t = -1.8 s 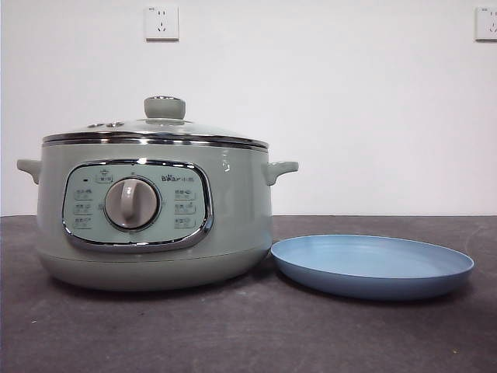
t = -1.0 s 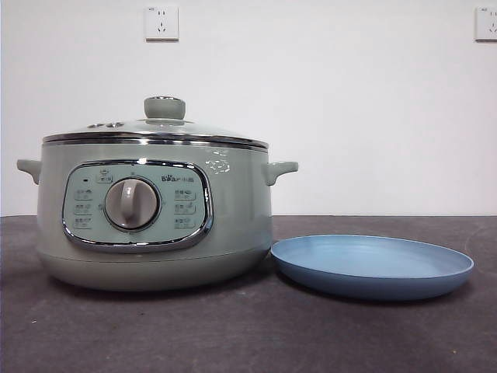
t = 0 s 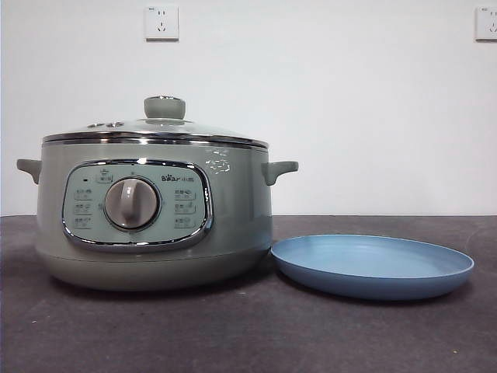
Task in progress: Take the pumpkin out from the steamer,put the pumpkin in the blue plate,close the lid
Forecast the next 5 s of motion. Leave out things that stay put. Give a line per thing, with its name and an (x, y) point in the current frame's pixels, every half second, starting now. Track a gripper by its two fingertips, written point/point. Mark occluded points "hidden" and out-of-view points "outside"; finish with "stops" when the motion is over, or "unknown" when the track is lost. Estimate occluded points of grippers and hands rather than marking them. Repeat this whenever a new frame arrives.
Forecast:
glass steamer lid with knob: (156, 127) (156, 127) (156, 127) (156, 127) (156, 127) (153, 122) (122, 67) hidden hidden hidden hidden
left gripper: outside (105, 26)/(134, 0) (133, 68)/(170, 50) (148, 108)/(193, 98) (150, 115)/(187, 110) (147, 107)/(180, 105) (116, 47)/(150, 46) outside outside outside outside
right gripper: outside outside outside outside outside outside (415, 0)/(443, 17) (300, 6)/(346, 47) (165, 27)/(233, 63) (134, 122)/(200, 141) (125, 201)/(184, 206)

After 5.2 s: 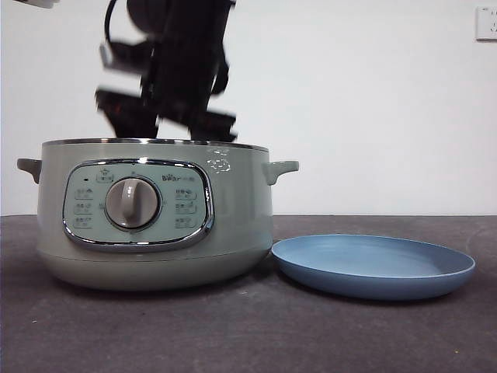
glass steamer lid with knob: hidden hidden hidden hidden hidden (102, 34) (148, 101) (159, 122) (158, 127) stops
orange pumpkin with green stem: hidden (354, 74) (395, 143) (380, 230) (378, 246) stops
left gripper: outside outside outside outside outside (93, 8)/(127, 8) (142, 81)/(176, 80) (154, 107)/(187, 105) (153, 114)/(186, 112) (146, 92)/(185, 79) outside
right gripper: (128, 186)/(182, 189) (323, 78)/(385, 68) (360, 150)/(431, 138) (346, 237)/(412, 222) (343, 241)/(409, 231) (364, 109)/(431, 115) outside outside outside outside outside

